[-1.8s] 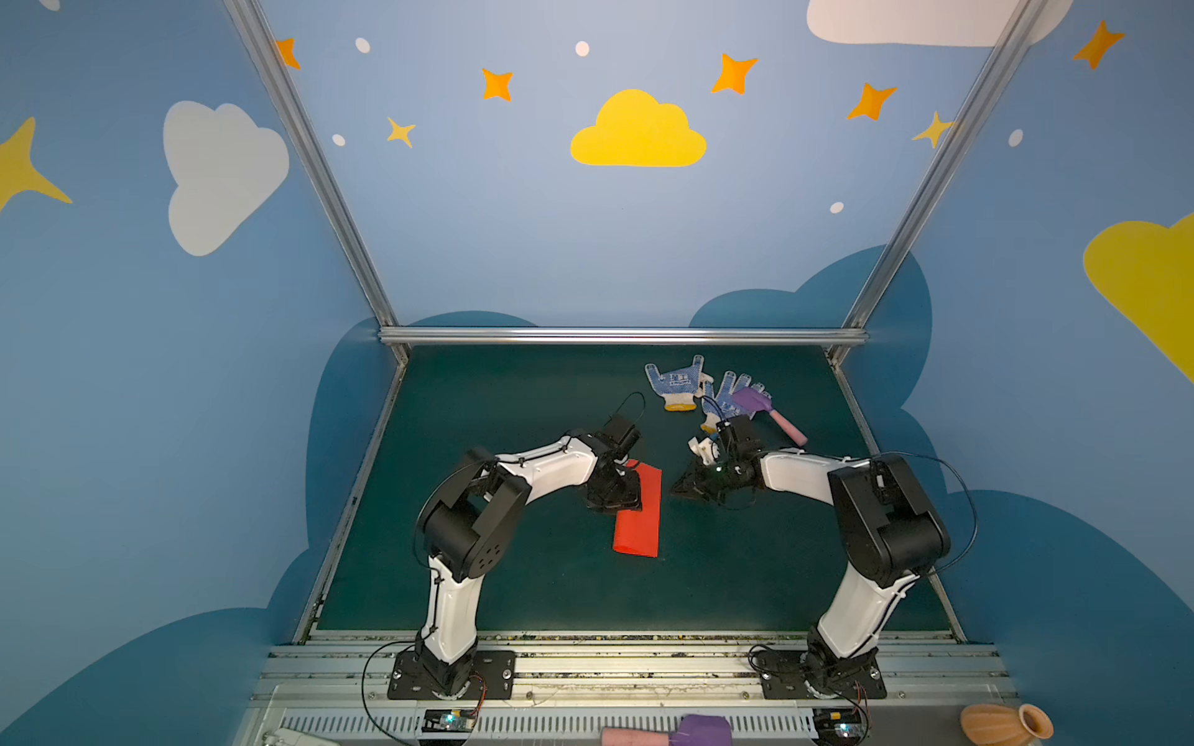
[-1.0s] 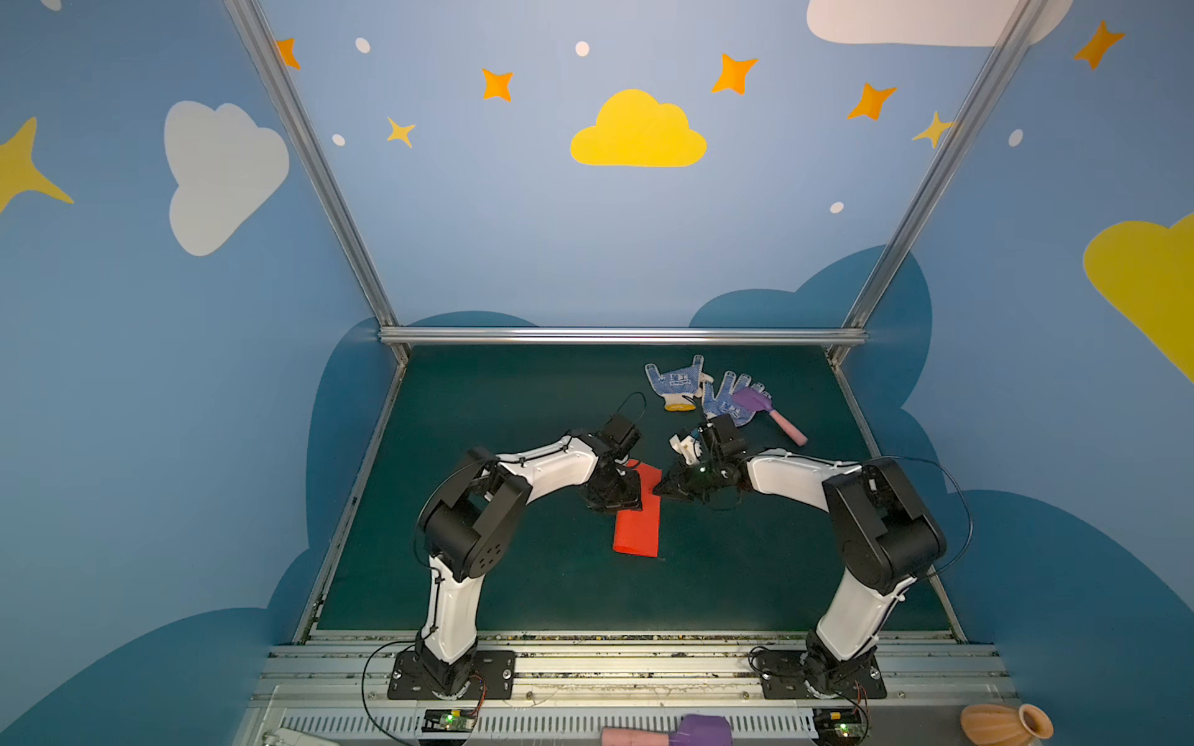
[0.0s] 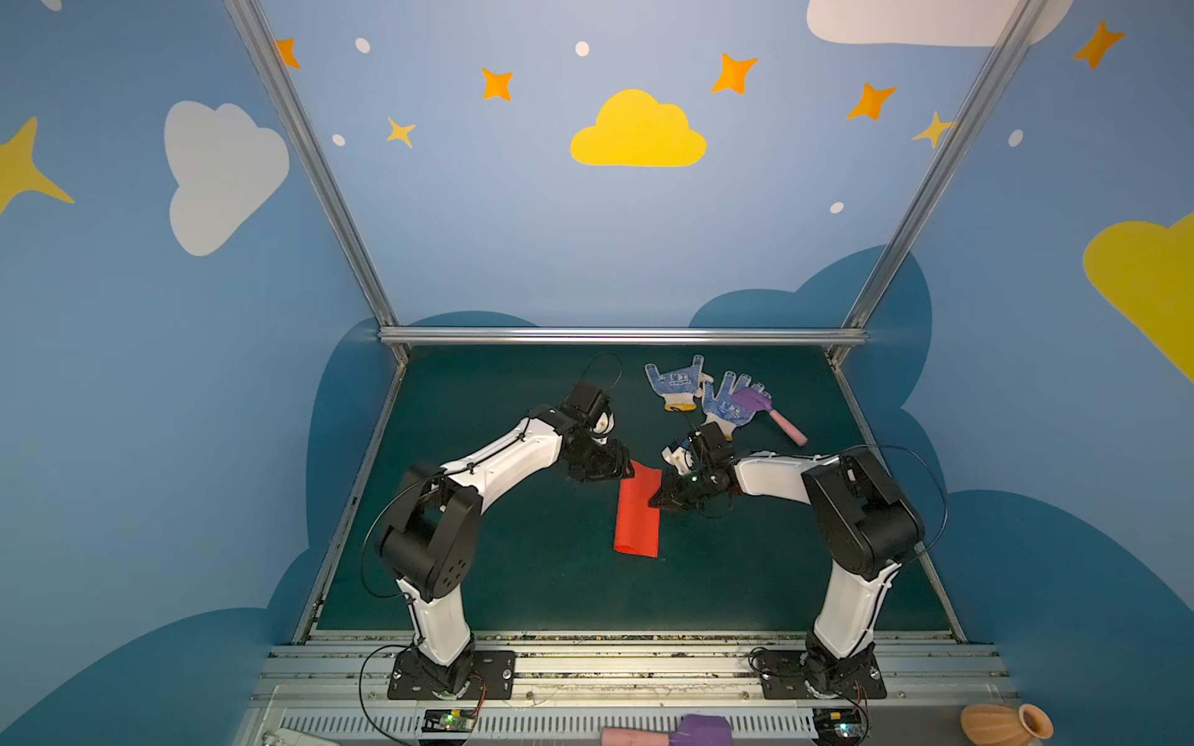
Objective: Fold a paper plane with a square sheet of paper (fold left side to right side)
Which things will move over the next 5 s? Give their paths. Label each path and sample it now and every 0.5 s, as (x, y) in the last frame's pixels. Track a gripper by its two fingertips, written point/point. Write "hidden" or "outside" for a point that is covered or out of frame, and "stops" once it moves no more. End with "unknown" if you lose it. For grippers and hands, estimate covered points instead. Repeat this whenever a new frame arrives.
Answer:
left gripper: (632, 474)/(627, 477) (632, 494)/(627, 496) (630, 500)/(624, 503) (623, 505)/(618, 507) (632, 482)/(626, 484) (618, 481)/(613, 483) (630, 467)/(624, 470) (626, 470)/(620, 473) (623, 478)/(617, 482) (628, 515)/(622, 520) (625, 526)/(619, 532)

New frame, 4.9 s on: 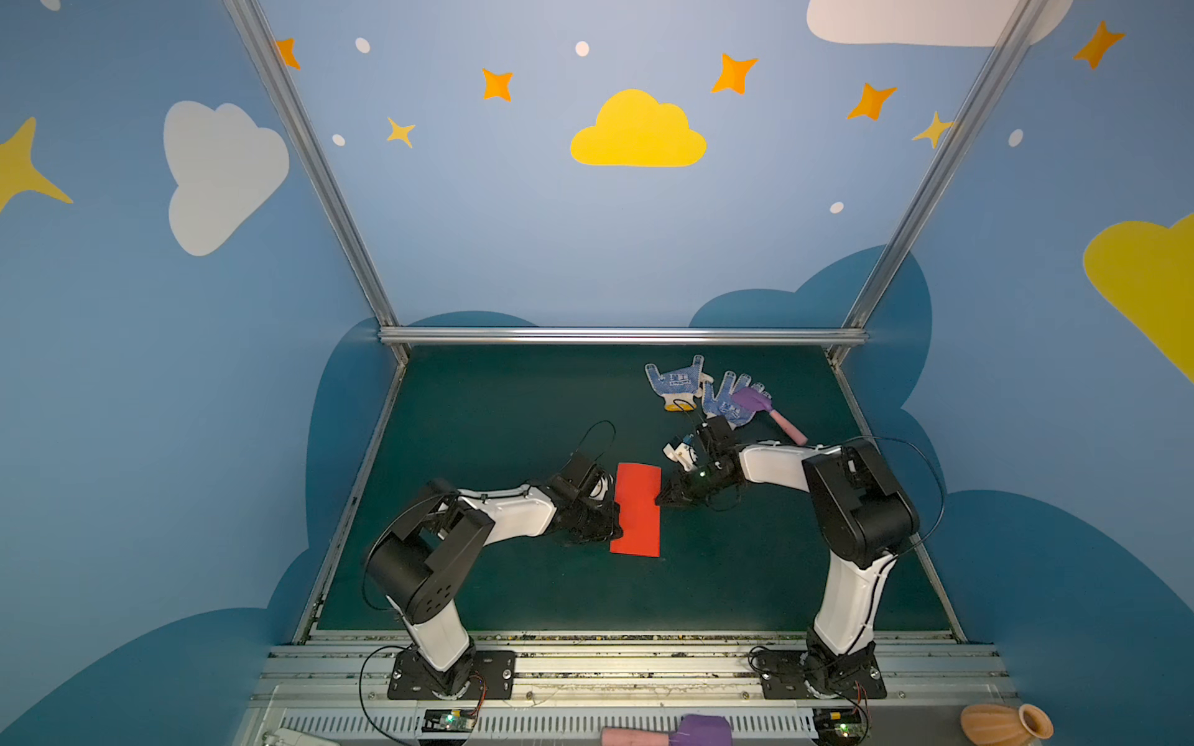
left gripper: (623, 533)/(618, 539) (631, 496)/(625, 502) (626, 480)/(621, 484) (623, 492)/(618, 495) (623, 483)/(618, 486) stops
right gripper: (655, 500)/(657, 504) (655, 500)/(657, 504) (655, 500)/(657, 504) (655, 500)/(657, 504) (655, 500)/(657, 504) (658, 497)/(660, 502) (667, 489)/(669, 496) (634, 481)/(638, 485) (626, 489)/(630, 493) (617, 497)/(621, 500) (612, 517)/(616, 520)

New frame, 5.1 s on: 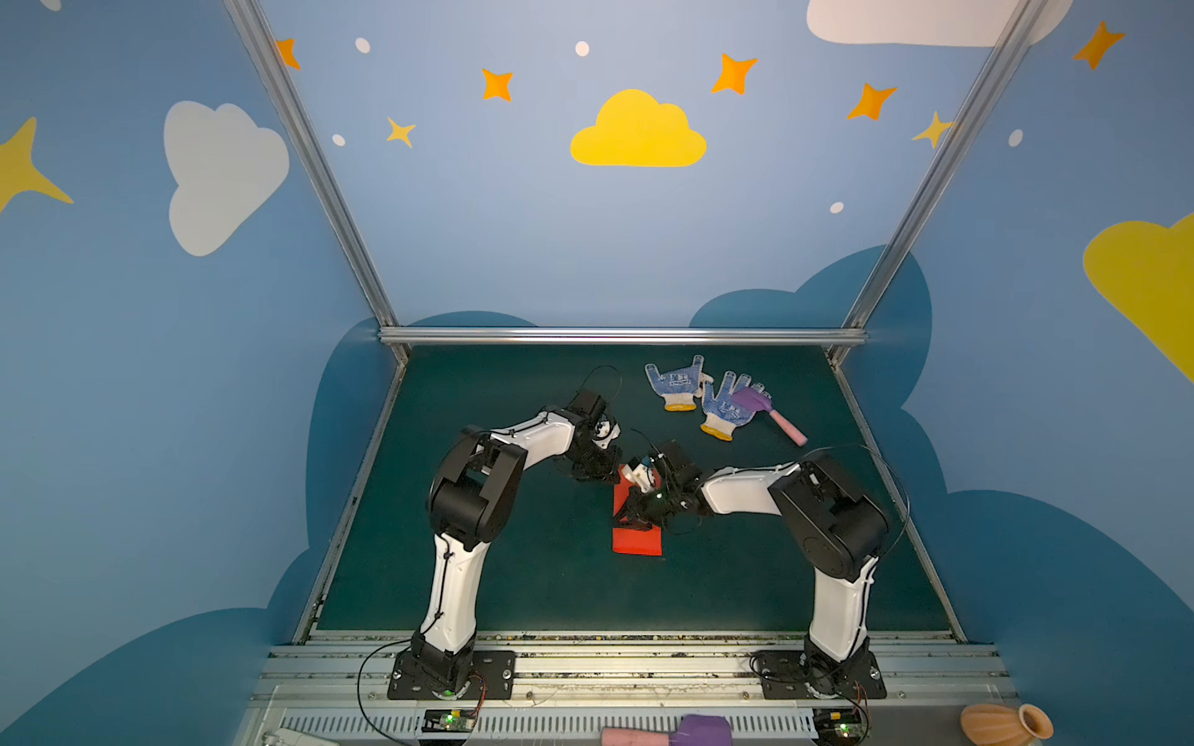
right gripper: (612, 522)/(616, 526) (612, 543)/(616, 546) (629, 554)/(634, 558) (614, 526)/(618, 529) (613, 532)/(616, 536) (614, 533)/(618, 537) (614, 533)/(618, 537) (614, 532)/(618, 536) (615, 514)/(618, 518) (615, 492)/(619, 495) (614, 499)/(618, 503)

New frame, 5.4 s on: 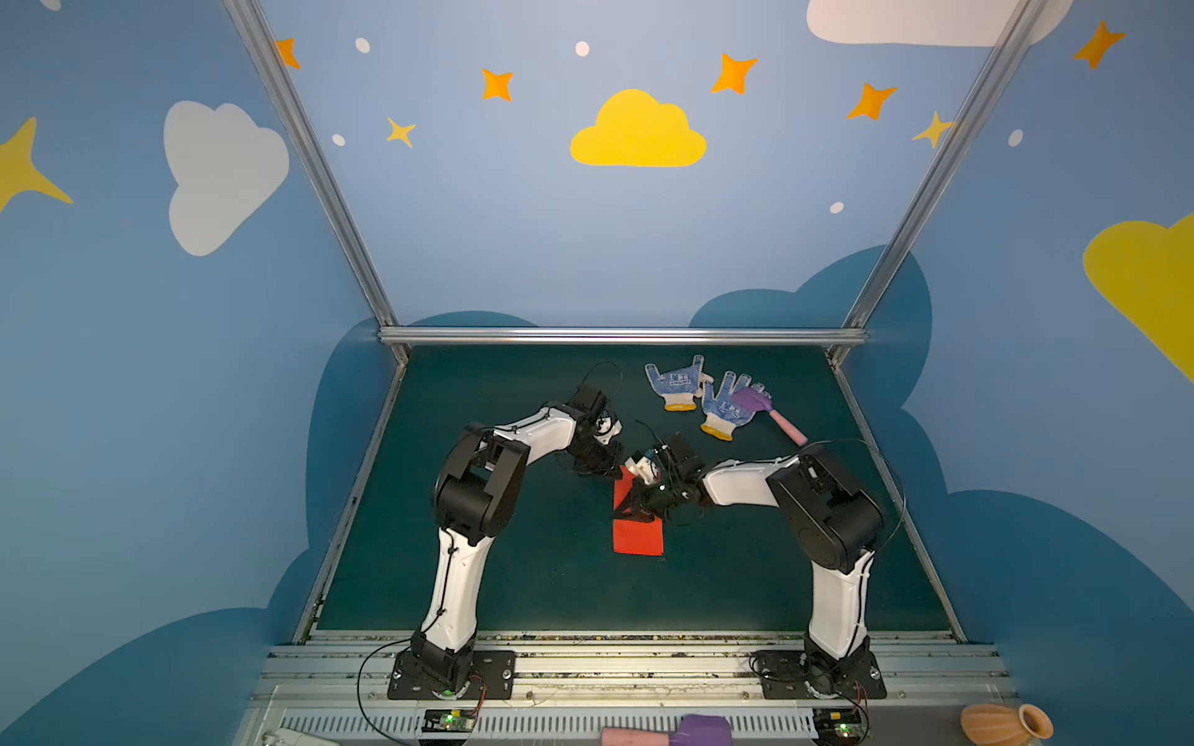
left gripper: (623, 477)/(618, 479) (623, 478)/(618, 480) (623, 479)/(618, 481) (628, 467)/(622, 470) (634, 451)/(628, 456) (632, 461)/(627, 465) (632, 470)/(626, 473) stops
right gripper: (614, 513)/(618, 517) (617, 536)/(622, 540) (621, 559)/(626, 563) (641, 560)/(647, 564) (668, 542)/(678, 552) (663, 543)/(682, 560) (654, 540)/(676, 557) (649, 539)/(668, 555) (644, 531)/(661, 543) (643, 522)/(657, 531) (650, 521)/(657, 525)

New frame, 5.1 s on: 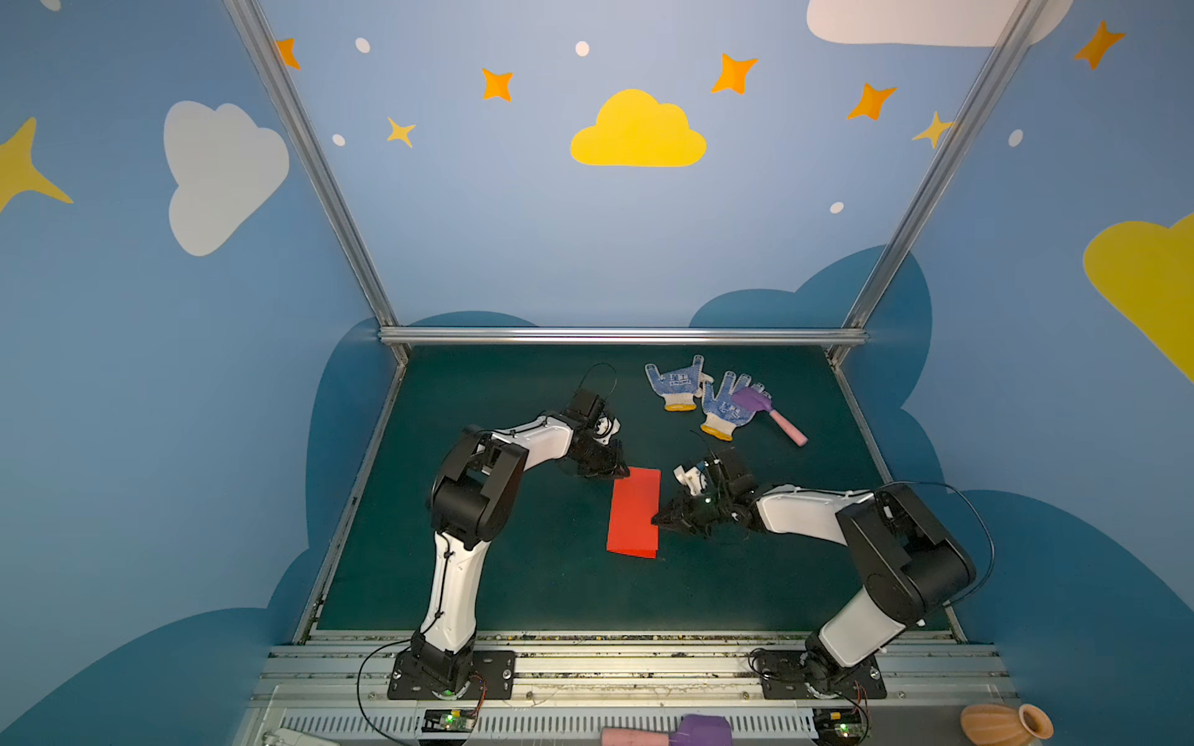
left gripper: (631, 476)/(625, 477) (645, 500)/(638, 506) (660, 525)/(652, 535) (673, 542)/(665, 555) (679, 532)/(672, 546) (676, 529)/(669, 542) (672, 524)/(665, 537) (668, 522)/(661, 534) (658, 522)/(651, 533) (645, 511)/(640, 522) (637, 511)/(632, 520)
right gripper: (651, 520)/(657, 524) (655, 518)/(661, 523) (659, 516)/(665, 521) (662, 515)/(668, 520) (662, 515)/(668, 520) (662, 514)/(668, 519) (666, 502)/(671, 507) (668, 477)/(673, 483) (648, 485)/(653, 490) stops

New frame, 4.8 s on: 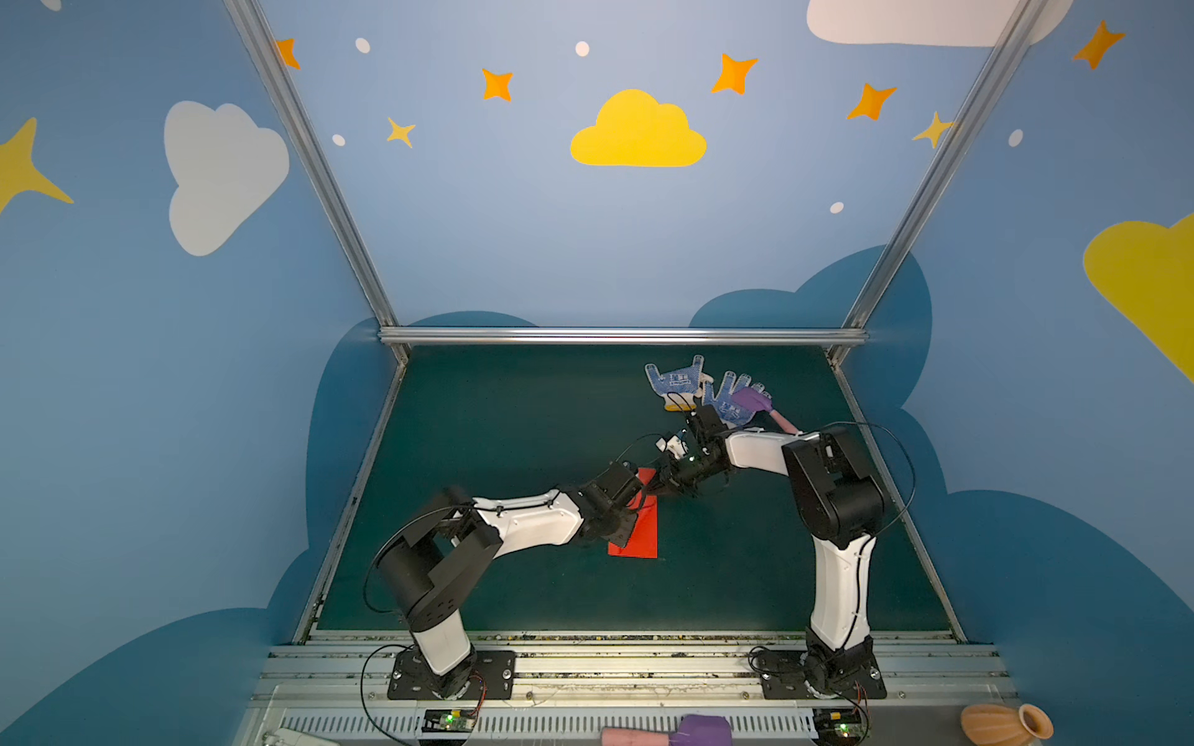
right gripper: (645, 490)/(649, 494) (645, 490)/(649, 494) (645, 490)/(649, 494) (647, 494)/(651, 498) (649, 498)/(653, 502) (651, 502)/(655, 505) (637, 526)/(640, 530) stops

